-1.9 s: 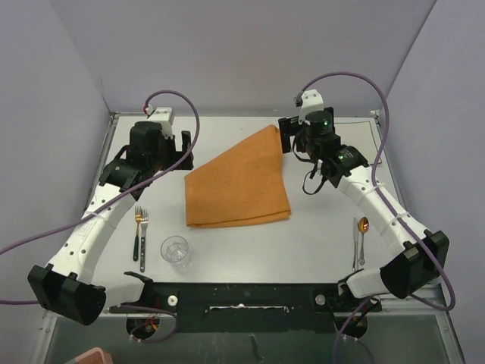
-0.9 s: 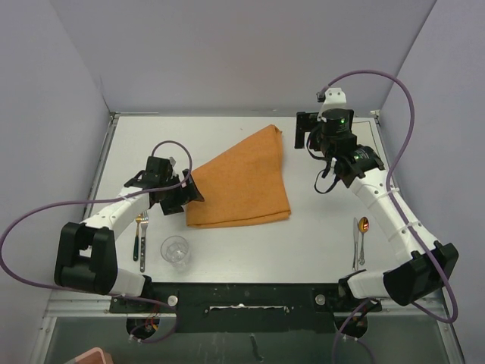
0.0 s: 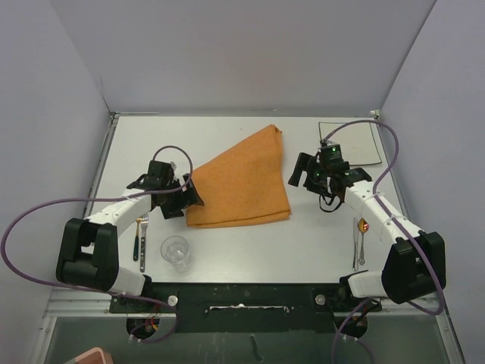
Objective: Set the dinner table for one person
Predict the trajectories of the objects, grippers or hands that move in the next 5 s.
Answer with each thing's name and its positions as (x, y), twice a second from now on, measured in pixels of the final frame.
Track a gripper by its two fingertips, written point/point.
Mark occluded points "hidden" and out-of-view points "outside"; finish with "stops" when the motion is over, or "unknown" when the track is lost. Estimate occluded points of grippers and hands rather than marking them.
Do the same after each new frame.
orange cloth placemat: (242, 184) (242, 184) (242, 184) (240, 183) (241, 176) (240, 166) (240, 183) (244, 190) (240, 175) (227, 141) (233, 152)
robot's left gripper: (183, 214)/(203, 203) (185, 216)/(204, 206) (188, 214)/(202, 207) (195, 210)/(197, 210) (196, 191)/(198, 190) (192, 156)/(194, 155) (193, 148)/(194, 148) (197, 156)/(198, 157) (194, 135)/(196, 135) (194, 96)/(196, 95) (201, 104)/(202, 104)
robot's right gripper: (290, 182)/(315, 190) (284, 197)/(309, 204) (272, 208)/(297, 213) (278, 210)/(280, 210) (276, 190)/(279, 190) (280, 160)/(284, 160) (288, 153)/(292, 152) (297, 164)/(300, 163) (283, 142)/(286, 141) (271, 102)/(274, 102) (256, 113)/(259, 111)

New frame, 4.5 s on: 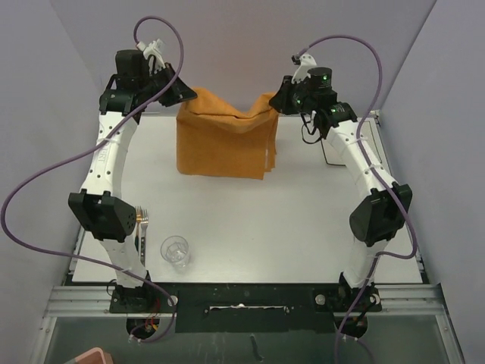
orange cloth placemat: (226, 140) (234, 153) (249, 177) (253, 188) (249, 188) (245, 186) (245, 178) (244, 172) (244, 171) (243, 172) (235, 180)
robot's left gripper: (195, 95)/(196, 94) (201, 110)/(202, 110) (207, 147)/(208, 147) (195, 173)/(196, 174) (200, 160)/(202, 161) (200, 134)/(209, 133) (203, 129)/(218, 129) (215, 151)/(218, 151) (196, 163)/(198, 163) (192, 166)/(194, 166) (188, 164)/(189, 164)
robot's right gripper: (270, 102)/(273, 101) (257, 118)/(260, 117) (287, 142)/(291, 140) (293, 161)/(296, 159) (285, 151)/(288, 150) (279, 130)/(282, 130) (266, 116)/(290, 114) (278, 107)/(295, 105) (272, 166)/(274, 165) (267, 179)/(269, 178) (254, 196)/(256, 195)

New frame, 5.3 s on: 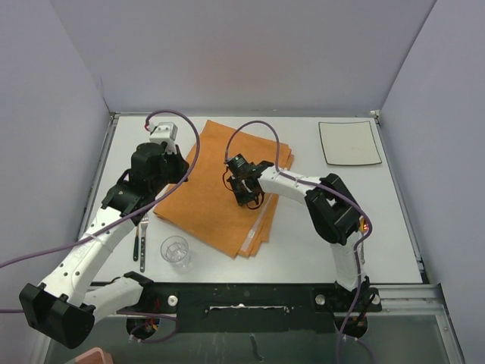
robot's left gripper: (187, 164)/(189, 164) (193, 184)/(203, 183) (206, 209)/(210, 206) (214, 208)/(215, 207) (216, 196)/(217, 196) (212, 181)/(213, 180) (209, 181)/(210, 181) (202, 169)/(213, 166) (182, 173)/(197, 173) stops
robot's right gripper: (241, 202)/(243, 202) (259, 148)/(279, 145) (266, 149)/(287, 148) (275, 161)/(277, 161) (284, 173)/(286, 173) (280, 206)/(282, 206) (280, 213)/(283, 213) (281, 188)/(294, 188) (290, 198)/(303, 197) (289, 199)/(299, 199) (291, 205)/(293, 205)

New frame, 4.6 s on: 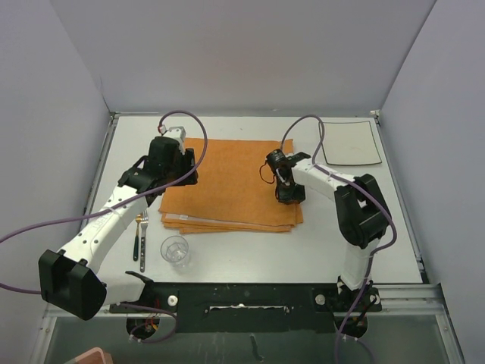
orange cloth placemat: (232, 187) (233, 186) (234, 185) (236, 184) (241, 184) (243, 184) (244, 183) (244, 183) (242, 183) (232, 183) (241, 186)
robot's left gripper: (182, 175)/(197, 175) (181, 175)/(196, 175) (181, 176)/(195, 175) (181, 175)/(195, 175) (181, 176)/(195, 176) (182, 177)/(195, 177) (198, 198)/(205, 196) (200, 196)/(207, 195) (198, 194)/(206, 193) (196, 193)/(204, 192) (195, 191)/(202, 190)
robot's right gripper: (289, 202)/(299, 202) (291, 205)/(293, 205) (290, 189)/(292, 189) (298, 185)/(300, 185) (305, 182)/(307, 183) (306, 179)/(308, 179) (306, 183)/(308, 183) (308, 189)/(310, 189) (305, 191)/(307, 191) (292, 196)/(294, 196) (305, 204)/(307, 204)

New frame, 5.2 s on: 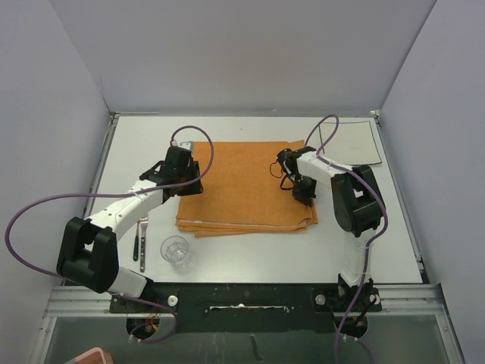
robot's left gripper: (194, 190)/(202, 189) (190, 191)/(202, 189) (196, 188)/(209, 187) (209, 178)/(221, 178) (211, 176)/(223, 177) (211, 176)/(223, 177) (211, 176)/(222, 178) (210, 176)/(222, 177) stops
robot's right gripper: (310, 205)/(312, 205) (302, 195)/(316, 195) (310, 170)/(329, 176) (334, 164)/(344, 178) (350, 169)/(354, 185) (352, 174)/(353, 188) (351, 166)/(350, 178) (354, 163)/(354, 176) (356, 157)/(356, 170) (352, 151)/(352, 162) (346, 153)/(347, 159)

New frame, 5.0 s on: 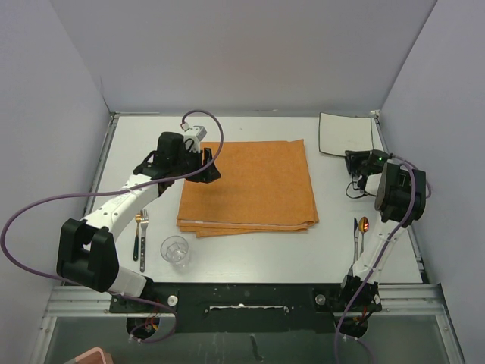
white square plate: (346, 136) (343, 137) (340, 139) (337, 136) (334, 135) (334, 135) (334, 137) (331, 152) stops
robot's right gripper: (346, 153)/(346, 159) (346, 155)/(346, 157) (344, 158)/(345, 160) (348, 148)/(348, 150) (345, 146)/(346, 148) (346, 131)/(347, 133) (348, 140)/(348, 142) (353, 154)/(353, 156) (347, 177)/(351, 186) (352, 175)/(356, 184) (355, 166)/(359, 175)

